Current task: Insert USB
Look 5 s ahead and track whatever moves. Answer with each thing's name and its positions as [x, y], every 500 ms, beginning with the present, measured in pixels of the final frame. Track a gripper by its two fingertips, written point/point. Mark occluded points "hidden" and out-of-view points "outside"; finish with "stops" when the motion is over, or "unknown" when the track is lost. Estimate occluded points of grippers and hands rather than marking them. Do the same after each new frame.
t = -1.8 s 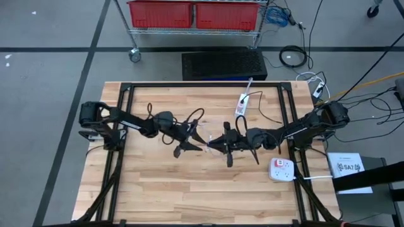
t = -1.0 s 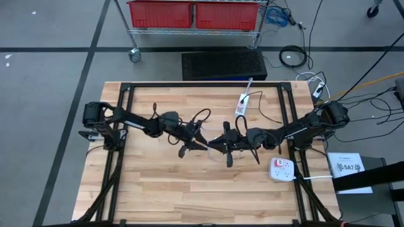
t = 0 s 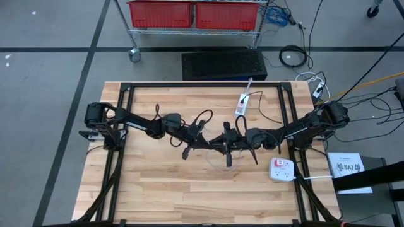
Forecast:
white USB cable: [221, 149] [220, 151] [219, 150] [214, 147] [204, 143] [194, 138] [197, 142] [199, 148] [198, 150] stops
square white power strip: [282, 170] [282, 170] [282, 170] [282, 170] [282, 170] [279, 169] [265, 167] [242, 159] [226, 159] stops
robot's left gripper: [212, 148]/[212, 148] [212, 148]/[212, 148] [208, 150]/[208, 150] [203, 139]/[203, 139] [187, 123]/[187, 123] [182, 126]/[182, 126] [194, 134]/[194, 134] [207, 142]/[207, 142] [215, 150]/[215, 150] [222, 152]/[222, 152] [222, 150]/[222, 150]
robot's right gripper: [207, 145]/[207, 143] [212, 145]/[212, 139] [237, 150]/[238, 146] [272, 175]/[272, 175] [285, 178]/[285, 178] [287, 175]/[287, 175] [272, 172]/[272, 172] [246, 165]/[246, 165] [230, 165]/[230, 165] stops

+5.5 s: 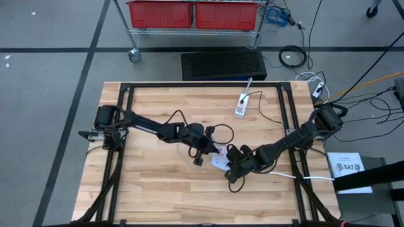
robot's left gripper: [219, 152]/[219, 152] [220, 152]/[220, 152] [220, 150]/[220, 150] [219, 149]/[219, 149] [217, 149]/[217, 149] [217, 148]/[217, 148] [208, 145]/[208, 145] [194, 158]/[194, 159] [201, 153]/[198, 159] [195, 149]/[195, 149] [188, 147]/[188, 147]
robot's right gripper: [229, 164]/[229, 164] [229, 165]/[229, 165] [230, 165]/[230, 165] [230, 165]/[230, 165] [230, 165]/[230, 165] [230, 165]/[230, 165] [230, 167]/[230, 167] [230, 168]/[230, 168] [229, 168]/[229, 168] [228, 168]/[228, 168] [222, 171]/[223, 167]

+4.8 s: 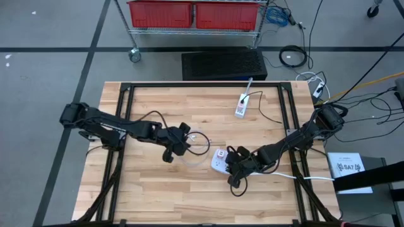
robot's left gripper: [190, 145]/[190, 145] [191, 150]/[191, 150] [191, 150]/[191, 150] [191, 150]/[191, 150] [192, 148]/[192, 149] [190, 130]/[188, 137] [194, 143]/[193, 147] [206, 156]/[206, 157] stops
robot's right gripper: [226, 170]/[227, 168] [215, 162]/[216, 157] [210, 157]/[210, 151] [206, 154]/[206, 150] [203, 152]/[203, 152] [205, 147]/[205, 147] [221, 140]/[221, 140] [222, 148]/[222, 148] [222, 147]/[222, 147] [225, 148]/[225, 148] [221, 149]/[221, 149]

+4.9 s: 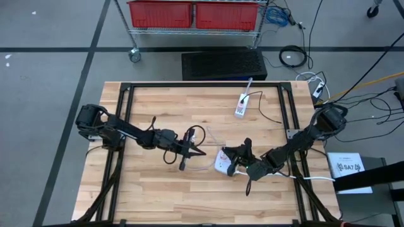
robot's right gripper: [223, 148]/[223, 148] [221, 149]/[221, 149] [223, 148]/[223, 148] [224, 150]/[224, 150] [224, 149]/[224, 149] [224, 148]/[224, 148] [224, 149]/[224, 149] [222, 151]/[223, 149] [220, 153]/[223, 149] [220, 153]/[223, 147] [228, 159]/[231, 152]

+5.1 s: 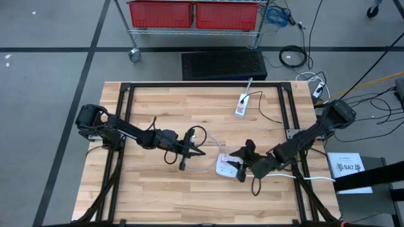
white USB cable: [200, 149] [200, 149] [200, 149] [200, 149] [200, 149] [200, 151] [201, 153] [202, 148] [201, 142] [188, 133] [187, 131]
square white power strip: [228, 165] [228, 165] [227, 165] [226, 165] [225, 165] [227, 171] [230, 172] [230, 172] [229, 171] [223, 151] [221, 139]
robot's left gripper: [206, 154]/[206, 155] [206, 154]/[206, 155] [205, 155]/[205, 155] [205, 155]/[205, 155] [205, 155]/[205, 155] [205, 147]/[205, 147] [207, 143]/[207, 143] [212, 140]/[210, 147] [201, 113]/[201, 114] [172, 103]/[173, 104] [177, 116]/[177, 118]
robot's right gripper: [228, 161]/[230, 155] [224, 159]/[225, 155] [224, 156]/[224, 156] [224, 157]/[224, 157] [224, 158]/[224, 157] [224, 167]/[225, 164] [226, 169]/[228, 164] [226, 169]/[227, 164] [225, 169]/[227, 165] [228, 170]/[229, 165] [225, 164]/[227, 160]

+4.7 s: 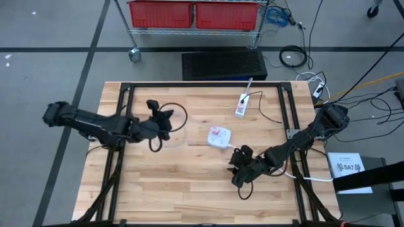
white USB cable: [181, 129] [191, 133] [193, 135] [194, 135] [194, 135] [194, 135] [193, 135] [196, 141] [197, 141] [192, 147] [186, 155]
square white power strip: [219, 137] [222, 140] [223, 141] [223, 141] [221, 141] [220, 142] [218, 144] [223, 156] [224, 157] [225, 161] [226, 165]
robot's left gripper: [172, 109]/[172, 109] [178, 116]/[179, 121] [182, 120]/[183, 124] [184, 128]/[184, 129] [184, 128]/[184, 129] [184, 128]/[184, 129] [184, 129]/[184, 129] [181, 135]/[181, 136] [184, 151]/[184, 151] [169, 159]/[169, 159] [150, 170]/[150, 170]
robot's right gripper: [228, 170]/[229, 165] [223, 153]/[225, 149] [220, 136]/[223, 132] [221, 132]/[223, 128] [223, 133]/[223, 133] [222, 135]/[222, 135] [219, 140]/[219, 139] [219, 153]/[221, 148] [220, 154]/[223, 148] [221, 159]/[223, 153] [222, 166]/[223, 159]

